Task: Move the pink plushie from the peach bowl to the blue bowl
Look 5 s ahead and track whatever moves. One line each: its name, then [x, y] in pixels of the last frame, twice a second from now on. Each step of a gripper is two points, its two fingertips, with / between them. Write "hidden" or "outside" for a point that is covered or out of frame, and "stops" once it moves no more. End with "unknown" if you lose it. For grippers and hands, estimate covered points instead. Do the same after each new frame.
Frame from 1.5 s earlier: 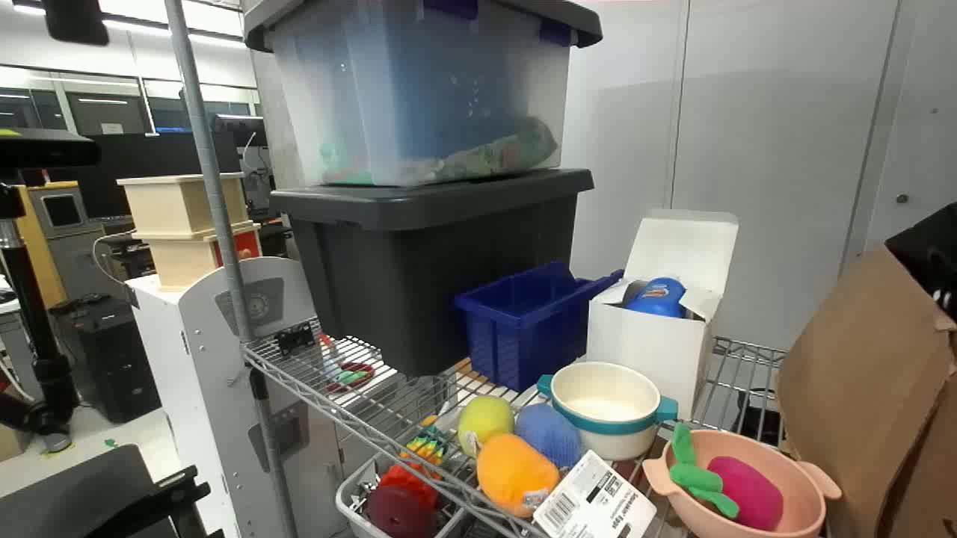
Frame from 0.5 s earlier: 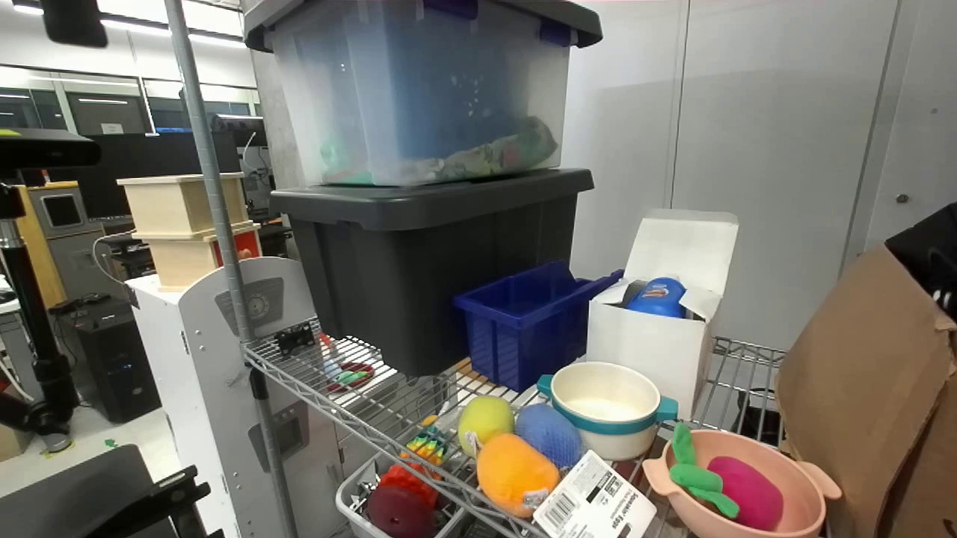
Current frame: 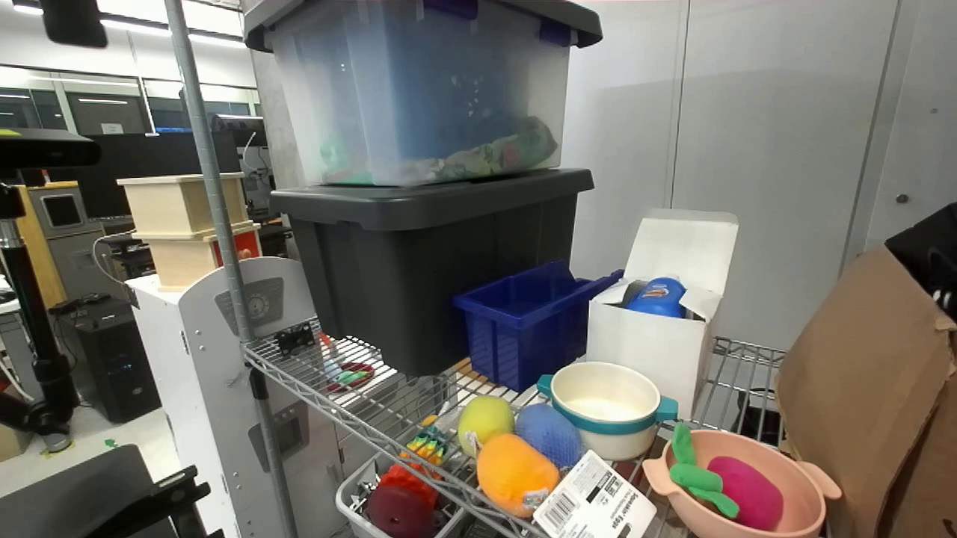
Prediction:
gripper: outside/[78, 41] outside/[78, 41] [163, 7]/[148, 57] [345, 59]/[297, 87] [499, 146]/[429, 152] [610, 170]/[533, 170] [672, 188]/[602, 185] [699, 208]/[631, 202] [690, 237]/[627, 228] [686, 266]/[625, 253] [698, 289]/[636, 275]

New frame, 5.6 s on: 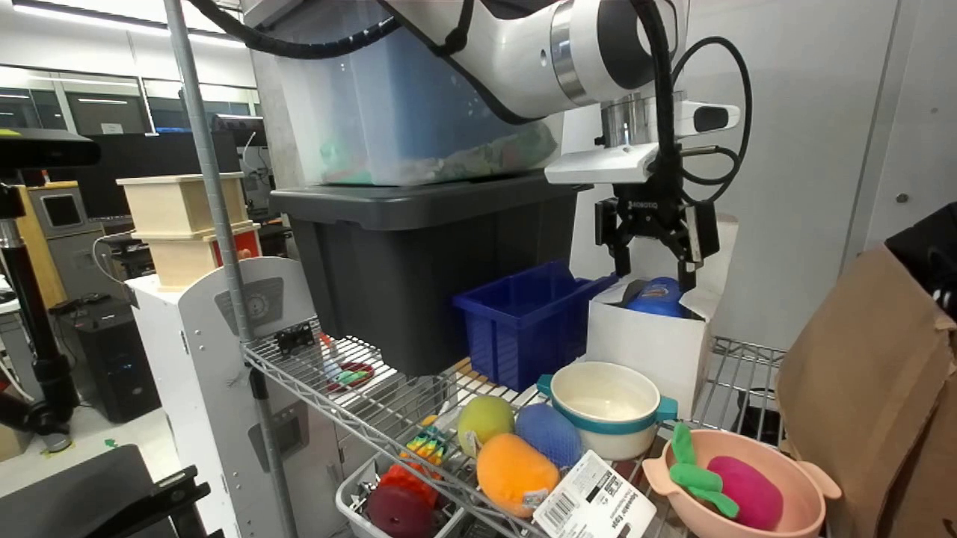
gripper: [686, 289]/[627, 276] [687, 294]/[628, 280] [692, 312]/[633, 296] [678, 320]/[650, 312] [672, 315]/[671, 315] [677, 289]/[676, 289] [697, 284]/[676, 280] [703, 296]/[648, 283] [695, 309]/[633, 293] [682, 326]/[642, 313] [662, 322]/[658, 320]

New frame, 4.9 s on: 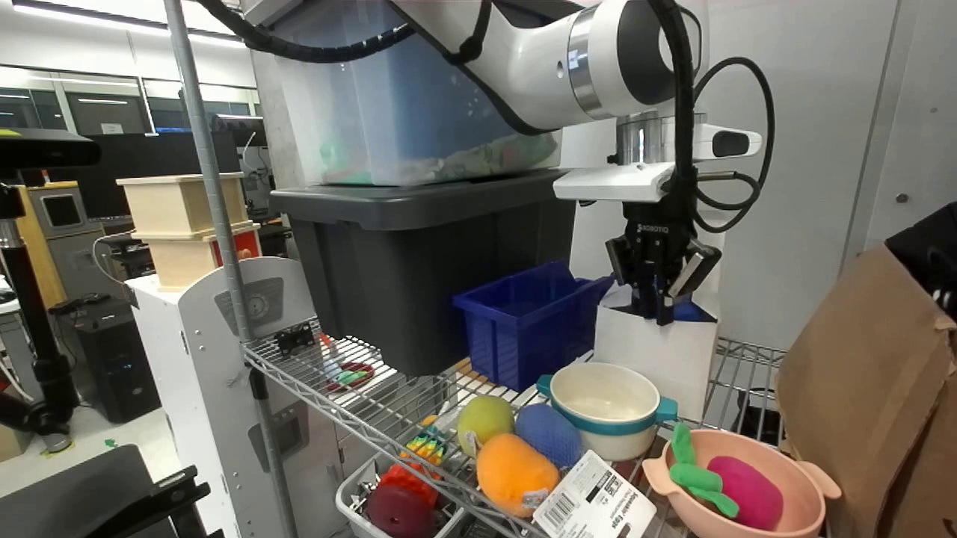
gripper: [666, 324]/[652, 319] [663, 321]/[663, 321] [685, 326]/[660, 318] [707, 332]/[646, 313] [730, 331]/[660, 310] [747, 328]/[663, 306] [817, 354]/[689, 329] [759, 395]/[640, 360] [733, 388]/[621, 354] [743, 383]/[635, 349] [764, 400]/[660, 367]

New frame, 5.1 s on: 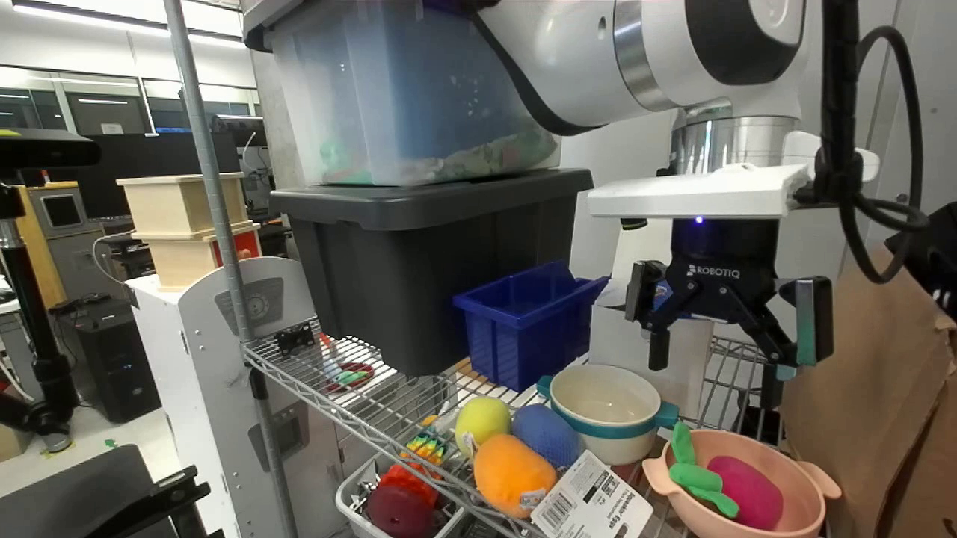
gripper: [767, 405]/[663, 371] [814, 455]/[698, 409] [808, 476]/[694, 427] [791, 463]/[683, 417] [786, 466]/[679, 420] [785, 468]/[676, 422] [764, 460]/[661, 417] [738, 452]/[641, 411] [752, 458]/[652, 414] [779, 484]/[670, 434] outside/[683, 480]

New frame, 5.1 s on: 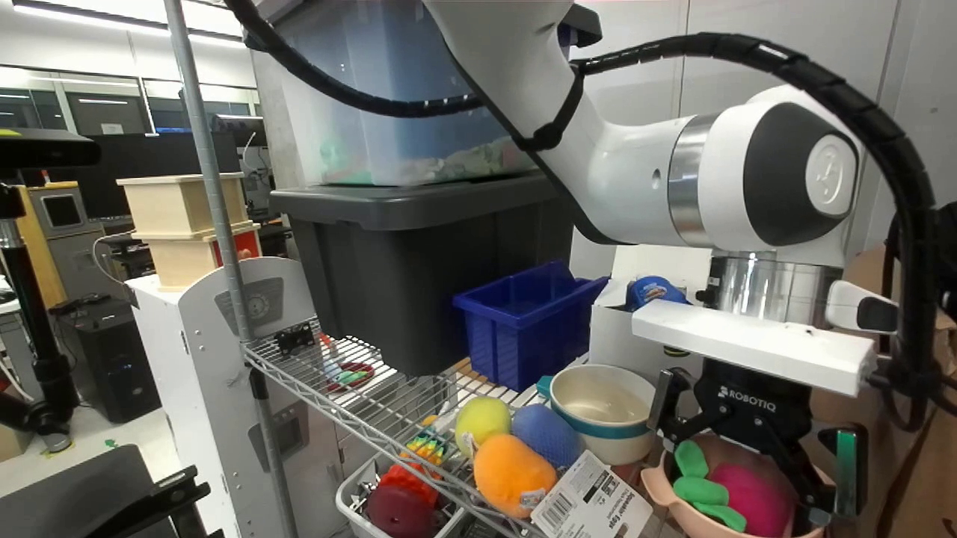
pink radish plushie with green leaves: [736, 495] [735, 492] [727, 483] [726, 446] [726, 399] [727, 353] [699, 309] [632, 279] [560, 251] [530, 250] [507, 252]
gripper: outside/[683, 485] outside/[687, 483] [764, 521]/[716, 497] [742, 487]/[727, 480] [747, 435]/[732, 429] [753, 379]/[738, 375] [725, 333]/[711, 330] [653, 301]/[640, 299] [570, 268]/[560, 266] [518, 259]/[509, 257] [520, 264]/[513, 263]

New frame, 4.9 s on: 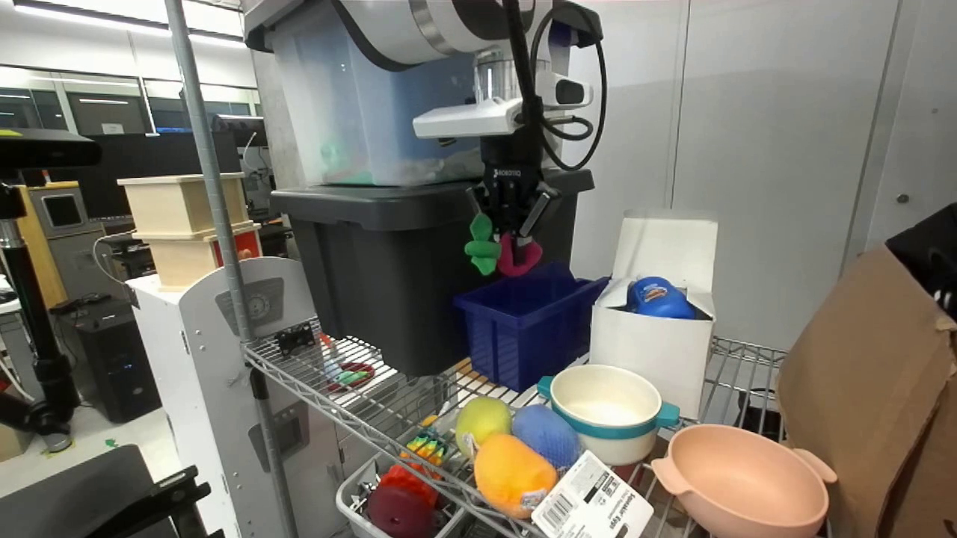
pink radish plushie with green leaves: [504, 250] [525, 269] [531, 284] hidden hidden hidden hidden hidden hidden hidden hidden
gripper: [518, 263]/[510, 261] [544, 278]/[531, 275] [574, 265]/[534, 257] [597, 244]/[544, 235] [602, 227]/[540, 220] [548, 216]/[474, 210] [446, 115]/[363, 125] [335, 15]/[254, 47] stops

